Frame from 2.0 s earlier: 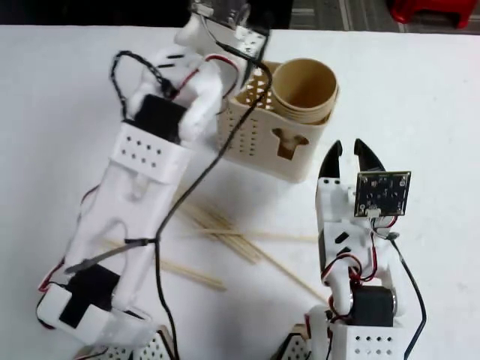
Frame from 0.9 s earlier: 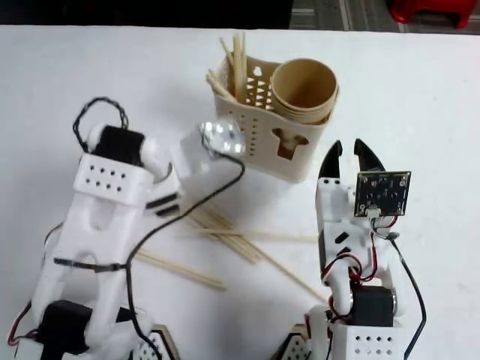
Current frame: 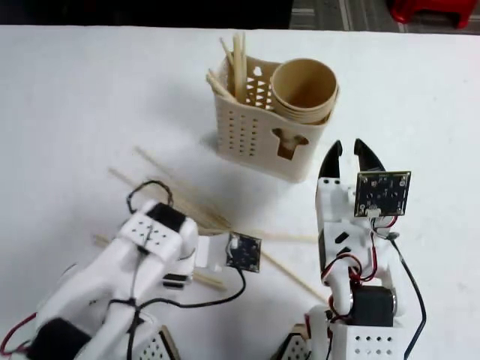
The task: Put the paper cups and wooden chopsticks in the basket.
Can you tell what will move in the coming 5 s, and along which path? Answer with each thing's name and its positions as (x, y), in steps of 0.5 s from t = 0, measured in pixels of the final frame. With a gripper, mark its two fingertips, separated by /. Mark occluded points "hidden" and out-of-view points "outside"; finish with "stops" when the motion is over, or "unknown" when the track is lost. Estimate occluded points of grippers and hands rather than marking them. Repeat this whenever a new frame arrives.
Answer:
wooden chopstick: (159, 261) (160, 261) (157, 257) (146, 245) (146, 197) (169, 112) (196, 67) (226, 51) (249, 45) (247, 71) (240, 84)
wooden chopstick: (160, 265) (160, 265) (157, 261) (146, 249) (144, 199) (164, 111) (192, 65) (223, 50) (245, 46) (238, 79) (237, 84)
left gripper: (177, 256)/(174, 276) (181, 263)/(180, 273) (180, 260)/(180, 266) (165, 241)/(166, 247) (156, 184)/(162, 188) (170, 99)/(180, 104) (195, 51)/(207, 57) (226, 29)/(239, 35) (245, 19)/(261, 26) (212, 61)/(237, 68) (168, 112)/(183, 119)

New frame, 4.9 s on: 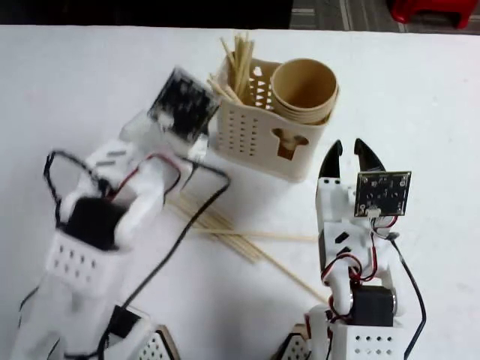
wooden chopstick: (275, 263) (275, 263) (275, 263) (275, 263) (275, 263) (275, 263) (275, 263) (273, 262) (268, 261) (263, 260) (263, 260)
wooden chopstick: (209, 218) (209, 218) (209, 218) (209, 218) (209, 218) (209, 218) (209, 218) hidden hidden (203, 226) (203, 226)
wooden chopstick: (204, 219) (204, 219) (204, 219) (204, 219) (204, 219) (204, 219) (204, 219) hidden hidden (195, 226) (195, 226)
wooden chopstick: (202, 222) (202, 222) (202, 222) (202, 222) (202, 222) (202, 222) (202, 222) hidden hidden (191, 232) (191, 232)
left gripper: (182, 106)/(199, 114) (113, 137)/(118, 138) (108, 161)/(113, 162) (112, 168)/(116, 169) (107, 169)/(111, 169) (105, 169)/(109, 169) (105, 169)/(109, 169) (105, 169)/(109, 169) (104, 168)/(109, 169) (103, 168)/(108, 169) (95, 169)/(100, 169)
right gripper: (338, 140)/(358, 139) (337, 140)/(357, 139) (337, 139)/(357, 137) (340, 142)/(359, 141) (286, 170)/(303, 161) (242, 204)/(256, 190) (218, 230)/(231, 215) (208, 239)/(220, 225) (207, 236)/(216, 226) (207, 233)/(211, 228) (212, 218)/(217, 214)

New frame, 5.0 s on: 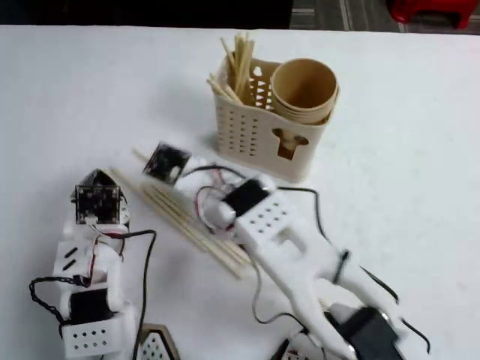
wooden chopstick: hidden hidden hidden (246, 43) hidden (271, 88) stops
wooden chopstick: (182, 187) (182, 187) (182, 187) (182, 187) (182, 187) (182, 187) (182, 187) (182, 187) (190, 185) (199, 183) (209, 171)
left gripper: (95, 169)/(100, 169) (94, 168)/(98, 169) (94, 168)/(98, 169) (94, 168)/(98, 169) (92, 168)/(97, 169) (86, 169)/(90, 170) stops
right gripper: (212, 218)/(217, 214) (221, 138)/(227, 134) (228, 68)/(234, 66) (235, 17)/(245, 14) (237, 52)/(255, 47) (208, 149)/(223, 136) (190, 175)/(203, 162) (173, 191)/(186, 178) (180, 183)/(189, 174) (188, 176)/(193, 171) (201, 163)/(206, 159)

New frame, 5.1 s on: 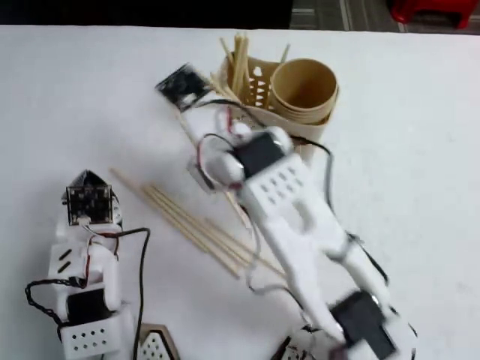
wooden chopstick: (211, 168) (200, 73) (231, 56) (242, 50) (242, 66) (243, 90) (243, 105) (243, 105) (243, 105) (243, 105) hidden
wooden chopstick: (263, 260) (263, 260) (263, 260) (263, 260) (263, 260) (263, 260) (263, 260) (263, 260) (262, 260) (261, 255) (261, 213)
right gripper: (204, 160)/(209, 157) (195, 72)/(203, 70) (227, 38)/(234, 37) (237, 34)/(248, 30) (233, 86)/(246, 78) (229, 160)/(242, 149) (225, 210)/(237, 198) (218, 226)/(230, 214) (217, 230)/(224, 223) (223, 220)/(228, 216) (232, 168)/(238, 164)

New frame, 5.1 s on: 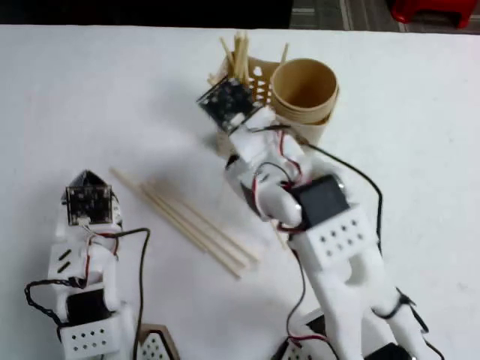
wooden chopstick: (262, 202) (256, 126) (253, 79) hidden hidden (269, 86) stops
left gripper: (85, 169)/(89, 170) (85, 169)/(89, 170) (85, 169)/(89, 170) (85, 169)/(89, 170) (82, 170)/(86, 170) (70, 171)/(75, 171) stops
right gripper: (234, 155)/(240, 151) (236, 81)/(246, 79) (246, 25)/(256, 23) (262, 8)/(273, 6) (253, 56)/(271, 52) (210, 172)/(224, 160) (198, 212)/(210, 199) (191, 215)/(202, 203) (187, 211)/(196, 201) (188, 212)/(197, 203) (192, 216)/(199, 209)

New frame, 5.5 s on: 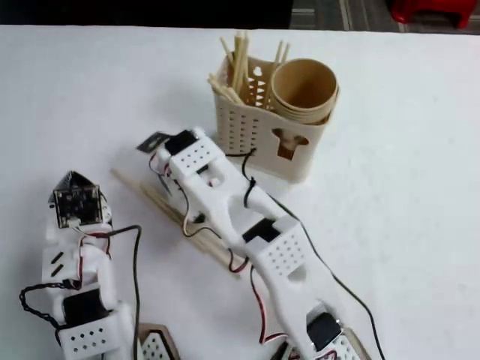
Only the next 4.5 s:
wooden chopstick: (206, 220) (202, 190) (199, 159) (220, 109) (259, 45) (263, 63) (267, 81) (269, 88) stops
right gripper: (197, 220)/(202, 215) (196, 191)/(201, 186) (195, 162)/(201, 157) (216, 97)/(222, 94) (250, 9)/(258, 7) (231, 96)/(241, 90) (213, 183)/(225, 172) (193, 248)/(205, 233) (180, 244)/(192, 228) (179, 236)/(190, 220)

